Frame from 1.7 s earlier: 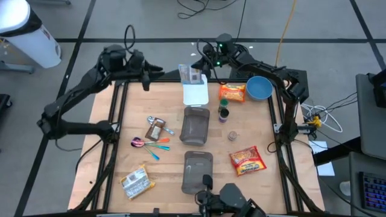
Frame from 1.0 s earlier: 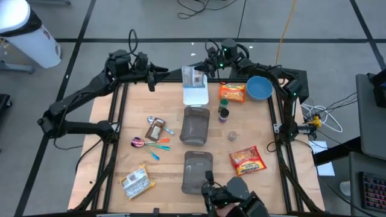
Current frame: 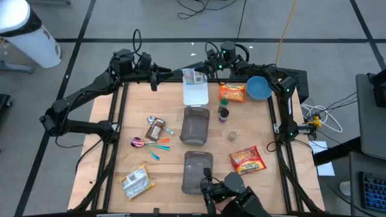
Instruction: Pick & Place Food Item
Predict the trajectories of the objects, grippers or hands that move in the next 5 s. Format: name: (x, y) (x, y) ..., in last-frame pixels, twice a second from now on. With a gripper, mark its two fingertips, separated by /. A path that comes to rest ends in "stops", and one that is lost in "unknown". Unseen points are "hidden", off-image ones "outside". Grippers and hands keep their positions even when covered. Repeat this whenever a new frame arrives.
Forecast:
robot's left gripper: (171, 70)/(173, 73) (171, 69)/(172, 72) (171, 69)/(172, 72) (171, 69)/(172, 72) (175, 72)/(176, 75) (177, 70)/(178, 72) (176, 68)/(177, 71) (166, 67)/(168, 69) (157, 61)/(159, 64) (156, 93)/(158, 94) (146, 97)/(148, 99)
robot's right gripper: (194, 69)/(194, 69) (193, 70)/(193, 70) (194, 69)/(194, 69) (194, 71)/(194, 71) (194, 71)/(194, 71) (193, 71)/(194, 69) (193, 70)/(194, 68) (196, 62)/(196, 60) (188, 74)/(187, 72) (182, 122)/(180, 120) (184, 107)/(181, 106)

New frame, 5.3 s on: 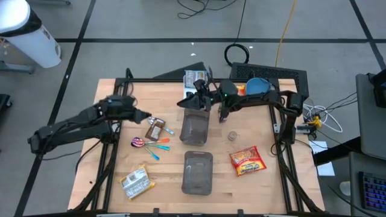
spoon with light blue handle: (160, 125) (160, 125) (160, 125) (160, 125) (160, 125) (160, 126) (161, 126) (161, 120) (160, 96) (164, 85) (170, 89)
robot's left gripper: (150, 114)/(152, 115) (148, 118)/(151, 119) (145, 116)/(149, 117) (144, 119)/(148, 120) (148, 119)/(151, 120) (148, 119)/(151, 121) (152, 120)/(152, 120) (151, 116)/(152, 116) (149, 87)/(150, 87) (152, 70)/(152, 70) (159, 79)/(160, 79)
robot's right gripper: (180, 105)/(177, 104) (175, 110)/(173, 109) (177, 115)/(175, 114) (178, 115)/(176, 114) (178, 113)/(176, 112) (178, 113)/(176, 112) (178, 111)/(176, 110) (178, 111)/(176, 110) (178, 111)/(176, 110) (180, 102)/(178, 101) (177, 85)/(174, 83)

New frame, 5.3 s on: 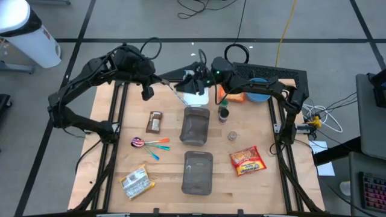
spoon with light blue handle: (174, 92) (175, 99) (176, 102) (176, 101) (176, 101) (175, 101) (175, 100) (176, 99) (177, 93) (188, 75) (201, 73)
robot's left gripper: (162, 80)/(162, 80) (166, 85)/(166, 86) (165, 88)/(165, 89) (165, 87)/(165, 87) (166, 87)/(166, 87) (166, 87)/(166, 87) (166, 86)/(166, 86) (164, 81)/(165, 85) (152, 71)/(155, 76) (136, 73)/(139, 78) (139, 87)/(141, 91)
robot's right gripper: (177, 91)/(174, 88) (173, 97)/(171, 93) (173, 89)/(173, 85) (172, 99)/(172, 94) (172, 102)/(173, 99) (173, 101)/(173, 100) (173, 101)/(173, 101) (173, 100)/(173, 99) (174, 94)/(174, 93) (188, 70)/(188, 69) (201, 74)/(201, 74)

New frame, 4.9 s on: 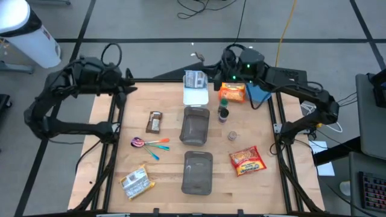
spoon with light blue handle: (203, 68) (197, 92) (201, 107) (202, 110) (203, 109) (204, 106) (204, 104) (204, 111) (204, 127) (200, 144) (184, 160)
robot's left gripper: (136, 83)/(138, 88) (153, 97)/(154, 101) (164, 102)/(164, 106) (171, 115)/(172, 118) (168, 132)/(169, 136) (176, 135)/(176, 139) (181, 139)/(182, 143) (182, 142)/(182, 145) (168, 132)/(169, 135) (160, 123)/(161, 127) (155, 138)/(154, 142)
robot's right gripper: (201, 70)/(201, 69) (195, 91)/(195, 91) (201, 107)/(201, 107) (201, 108)/(201, 108) (201, 108)/(201, 108) (203, 102)/(203, 102) (204, 101)/(204, 101) (202, 108)/(202, 108) (212, 123)/(212, 122) (197, 142)/(197, 141) (183, 161)/(183, 161)

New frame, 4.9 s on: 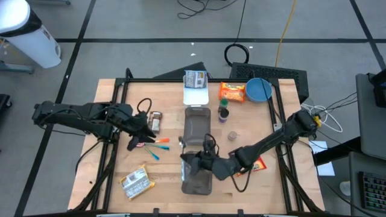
spoon with light blue handle: (183, 159) (191, 168) (198, 175) (198, 174) (198, 175) (197, 174) (196, 173) (196, 173) (196, 172) (193, 146) (185, 135)
robot's left gripper: (157, 138)/(156, 142) (156, 134)/(155, 138) (158, 128)/(158, 133) (159, 128)/(158, 133) (159, 127)/(158, 132) (160, 127)/(160, 132) (162, 128)/(162, 133) (162, 128)/(162, 133) (162, 130)/(162, 135) (167, 131)/(165, 135) (177, 129)/(175, 133)
robot's right gripper: (182, 157)/(182, 156) (193, 169)/(193, 169) (194, 166)/(194, 166) (195, 167)/(195, 167) (195, 170)/(195, 170) (194, 168)/(194, 168) (193, 168)/(193, 168) (193, 168)/(193, 168) (191, 169)/(191, 169) (192, 142)/(192, 142) (182, 133)/(182, 133)

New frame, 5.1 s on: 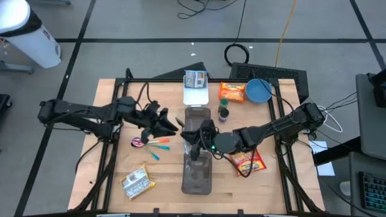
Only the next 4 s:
robot's left gripper: (178, 131)/(176, 134) (183, 129)/(180, 133) (183, 131)/(180, 134) (183, 129)/(181, 133) (183, 121)/(181, 125) (180, 122)/(177, 126) (179, 120)/(176, 124) (179, 121)/(178, 123) (179, 122)/(178, 122)

